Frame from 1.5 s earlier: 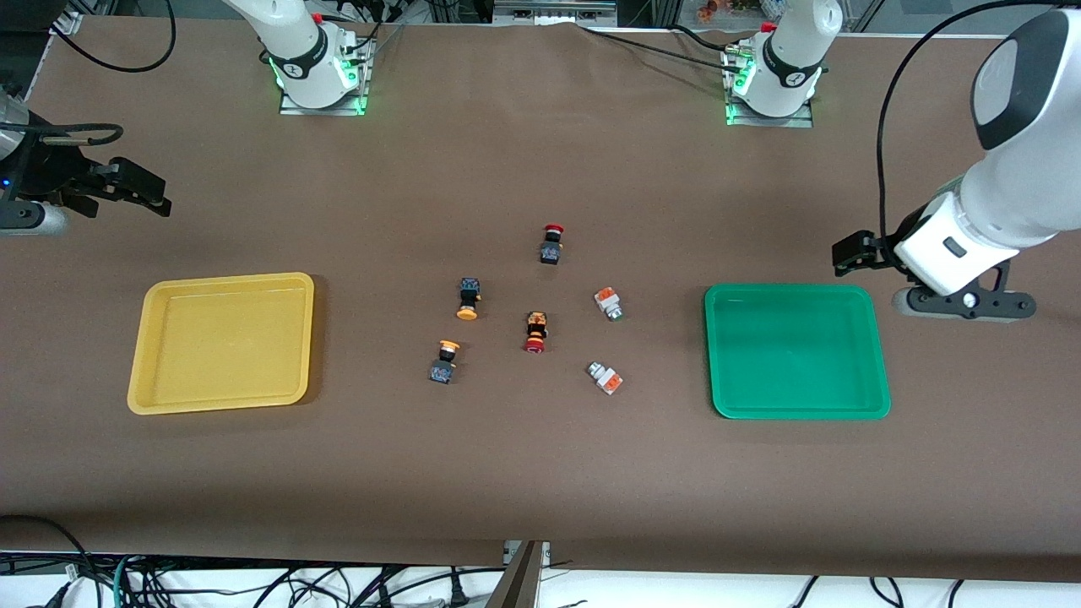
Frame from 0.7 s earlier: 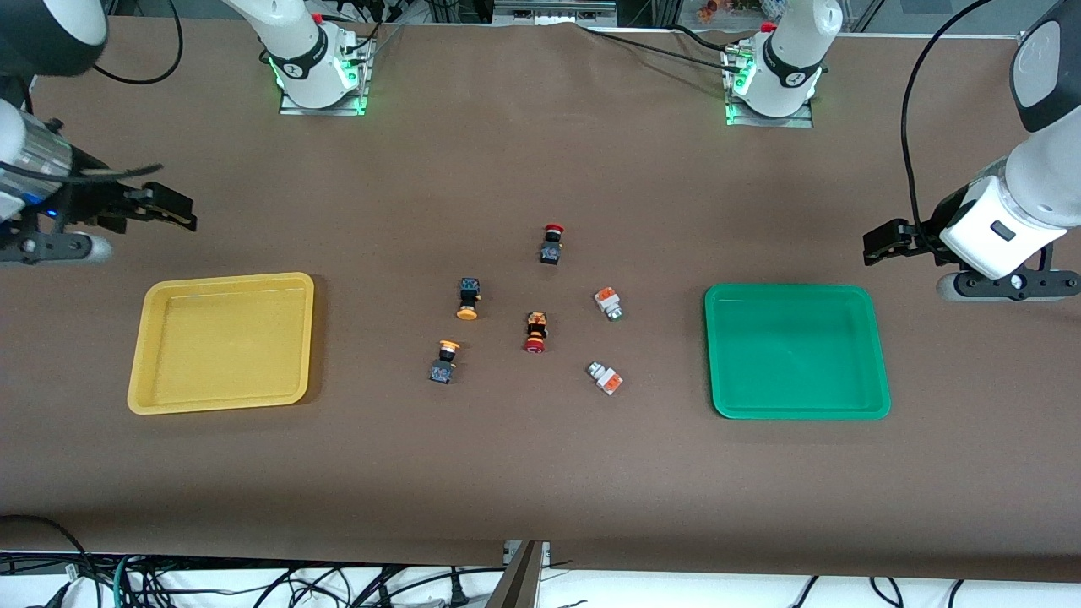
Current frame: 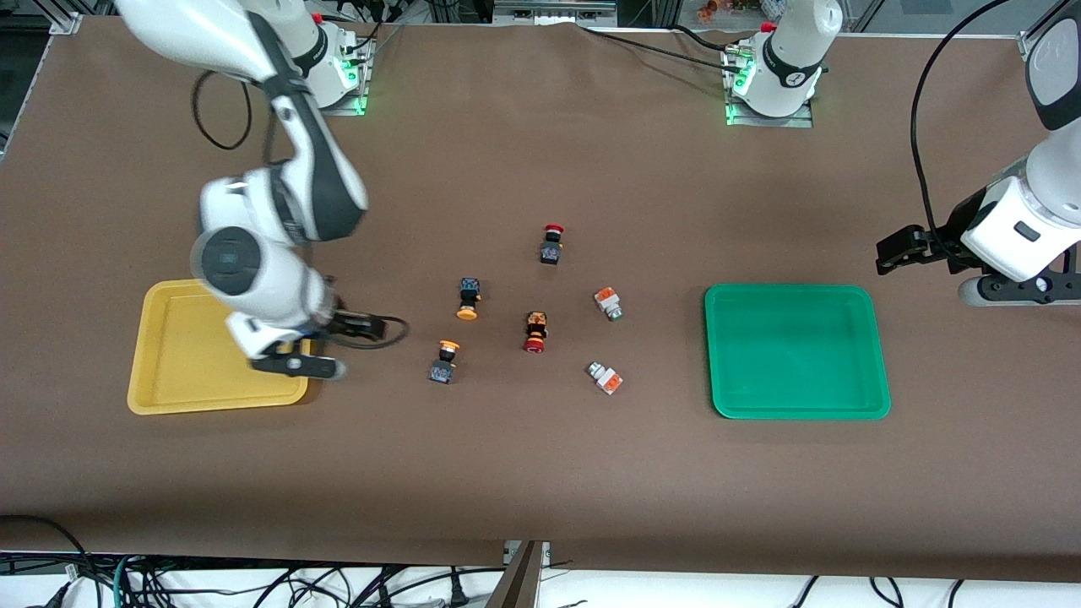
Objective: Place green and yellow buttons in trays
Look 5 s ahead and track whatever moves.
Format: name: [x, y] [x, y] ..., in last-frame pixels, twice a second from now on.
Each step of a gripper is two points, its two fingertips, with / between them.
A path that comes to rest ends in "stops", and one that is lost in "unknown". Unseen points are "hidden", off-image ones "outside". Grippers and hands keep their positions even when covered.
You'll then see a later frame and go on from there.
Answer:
yellow push button with dark body: [444, 361] [444, 361] [444, 361] [444, 361] [252, 363] [215, 353] [214, 353] [214, 353] [214, 353] [214, 353] hidden
yellow push button with dark body: [468, 299] [468, 299] [468, 299] [468, 299] [468, 299] [468, 299] [468, 299] [468, 299] [462, 302] [399, 327] [258, 341]
white and orange push button: [608, 304] [608, 304] [608, 304] [608, 304] hidden hidden hidden hidden hidden [792, 356] [792, 356]
robot's left gripper: [880, 268]/[946, 267] [868, 273]/[932, 271] [718, 303]/[773, 296] [596, 324]/[639, 309] [593, 317]/[632, 299] [592, 307]/[624, 292] [598, 302]/[615, 295] [644, 332]/[663, 328] [760, 344]/[781, 343] [786, 352]/[806, 352] [777, 355]/[821, 356]
robot's right gripper: [322, 330]/[372, 336] [395, 356]/[439, 368] [428, 367]/[467, 381] [426, 369]/[445, 374] [246, 372]/[269, 371] [202, 360]/[232, 357] [339, 335]/[386, 338] [438, 303]/[482, 307] [452, 301]/[480, 303] [388, 329]/[409, 331] [247, 348]/[267, 346]

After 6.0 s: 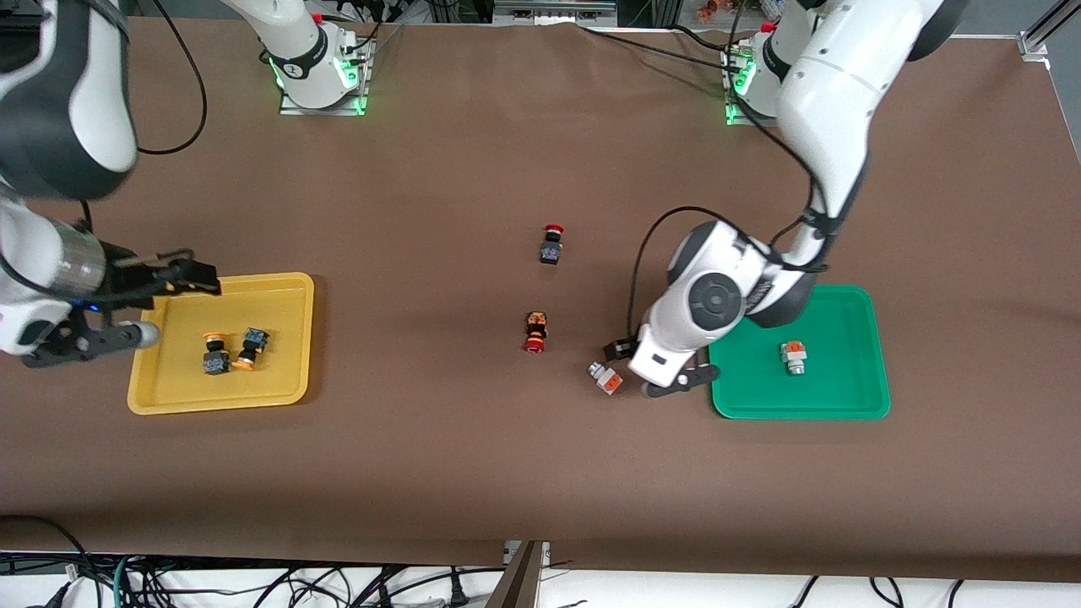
white and orange push button: [605, 377] hidden hidden hidden hidden hidden [767, 341] [752, 348] stops
robot's left gripper: [615, 356]/[658, 344] [585, 385]/[625, 369] [585, 388]/[620, 375] [593, 387]/[611, 381] [618, 381]/[638, 377] [721, 345]/[744, 344] [755, 350]/[777, 350] [742, 353]/[775, 354] [747, 369]/[796, 370] [840, 332]/[904, 340] [899, 293]/[958, 302]
robot's right gripper: [153, 301]/[215, 288] [86, 231]/[153, 221] [85, 210]/[156, 202] [86, 213]/[157, 205] stops

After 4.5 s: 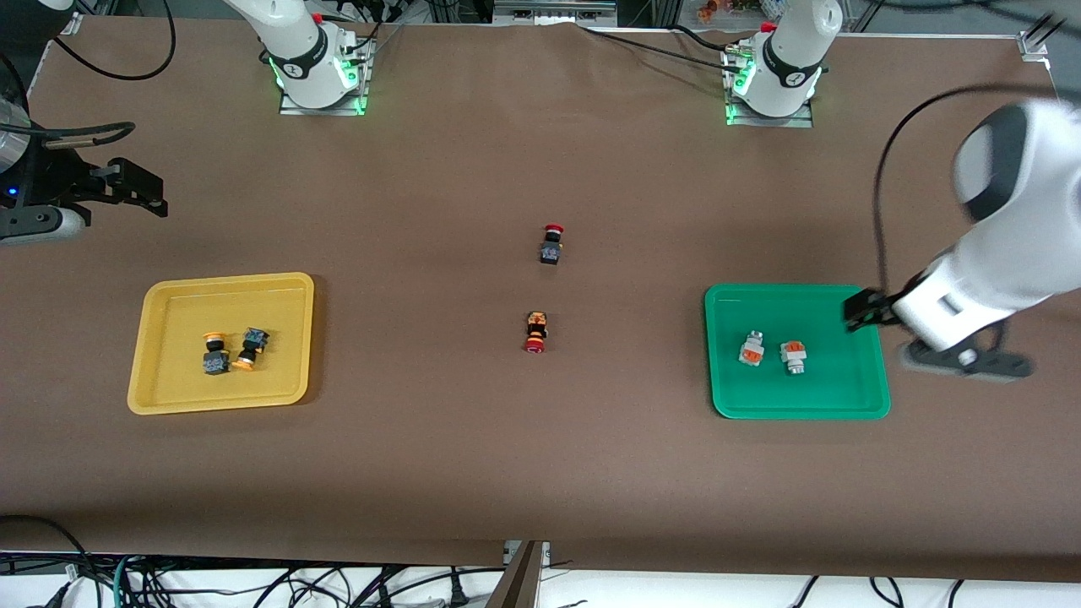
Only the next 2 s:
robot's left gripper: [848, 327]/[913, 336] [898, 294]/[957, 302] [877, 300]/[939, 312] [865, 294]/[928, 308] [881, 267]/[946, 279]

